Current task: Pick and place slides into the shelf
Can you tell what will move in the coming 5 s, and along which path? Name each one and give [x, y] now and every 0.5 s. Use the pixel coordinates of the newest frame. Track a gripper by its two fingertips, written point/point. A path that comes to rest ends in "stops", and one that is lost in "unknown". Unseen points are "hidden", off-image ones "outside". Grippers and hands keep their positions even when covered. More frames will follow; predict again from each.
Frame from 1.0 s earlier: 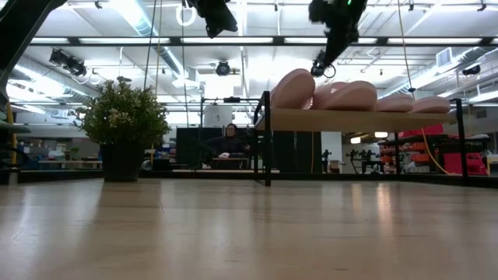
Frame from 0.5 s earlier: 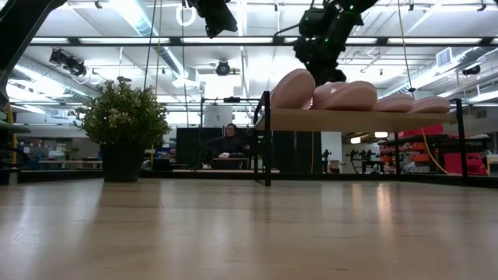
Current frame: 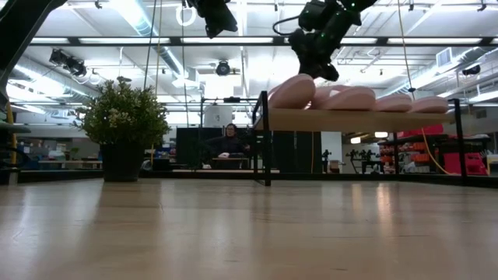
robot's left gripper: [237, 30]/[236, 24] [237, 30]/[236, 25] [237, 30]/[236, 25] [230, 29]/[230, 26] outside outside [217, 7]/[217, 7] outside [140, 7]/[140, 7] [133, 20]/[133, 20] [135, 39]/[135, 38]
robot's right gripper: [294, 86]/[294, 86] [303, 101]/[303, 101] [294, 101]/[294, 101] [316, 65]/[317, 65] [347, 40]/[347, 40] [355, 29]/[355, 29] [341, 25]/[341, 25] [341, 24]/[341, 24] [341, 27]/[341, 27] [349, 32]/[349, 32] [364, 21]/[364, 21]

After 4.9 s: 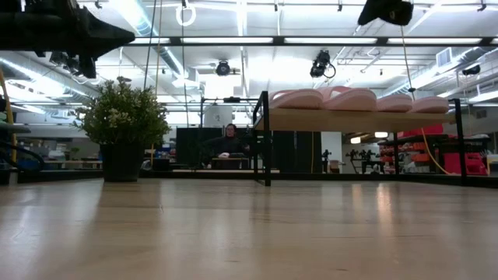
robot's left gripper: [135, 36]/[135, 36] [136, 46]/[136, 44] [136, 46]/[135, 44] [136, 46]/[135, 44] [136, 46]/[135, 43] [136, 45]/[136, 44] [136, 50]/[136, 48] stops
robot's right gripper: [358, 25]/[358, 25] [384, 32]/[384, 33] [377, 61]/[377, 61] [386, 70]/[386, 70] [391, 85]/[391, 85] stops

